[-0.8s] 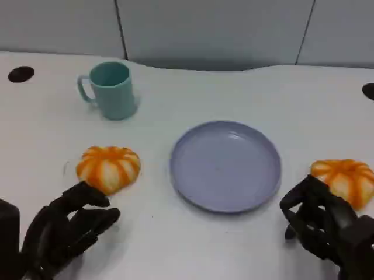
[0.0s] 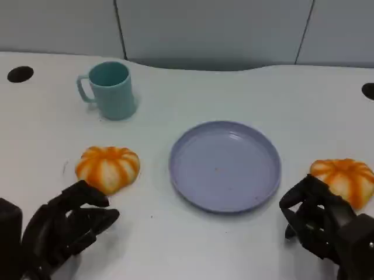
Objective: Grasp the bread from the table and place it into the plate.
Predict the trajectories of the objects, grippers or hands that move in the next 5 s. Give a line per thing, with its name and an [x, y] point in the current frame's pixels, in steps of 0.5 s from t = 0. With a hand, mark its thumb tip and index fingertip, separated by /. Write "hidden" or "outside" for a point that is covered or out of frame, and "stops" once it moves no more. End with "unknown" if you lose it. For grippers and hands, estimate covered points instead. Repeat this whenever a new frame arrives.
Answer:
orange striped bread roll: [108, 170] [108, 170] [108, 170] [108, 170] [110, 169] [119, 153] [134, 113] [209, 121] [226, 147] [225, 155] [224, 159]
left black robot hand: [117, 213]/[106, 204] [108, 184]/[118, 155] [110, 190]/[117, 152] [113, 192]/[116, 152] [117, 190]/[117, 155] [129, 175]/[122, 140] [151, 138]/[129, 100] [211, 150]/[207, 109] [225, 170]/[230, 136] [209, 167]/[218, 131] [189, 159]/[200, 117]
right black robot hand: [285, 211]/[282, 204] [280, 211]/[278, 205] [281, 211]/[278, 205] [281, 212]/[279, 206] [282, 213]/[280, 207] [283, 215]/[280, 209] [282, 213]/[279, 208] [280, 212]/[278, 205] [271, 213]/[269, 207] stops

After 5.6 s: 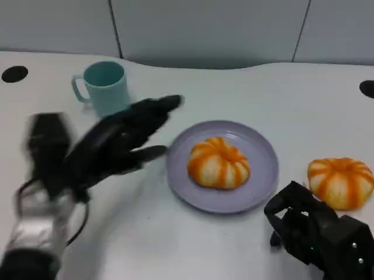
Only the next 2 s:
left black robot hand: [165, 150]/[179, 100] [131, 182]/[129, 152] [114, 208]/[101, 194] [119, 219]/[105, 212] [120, 219]/[106, 212]
right black robot hand: [269, 216]/[266, 210] [273, 214]/[270, 208] [278, 213]/[275, 207] [283, 213]/[280, 208] [283, 213]/[280, 208]

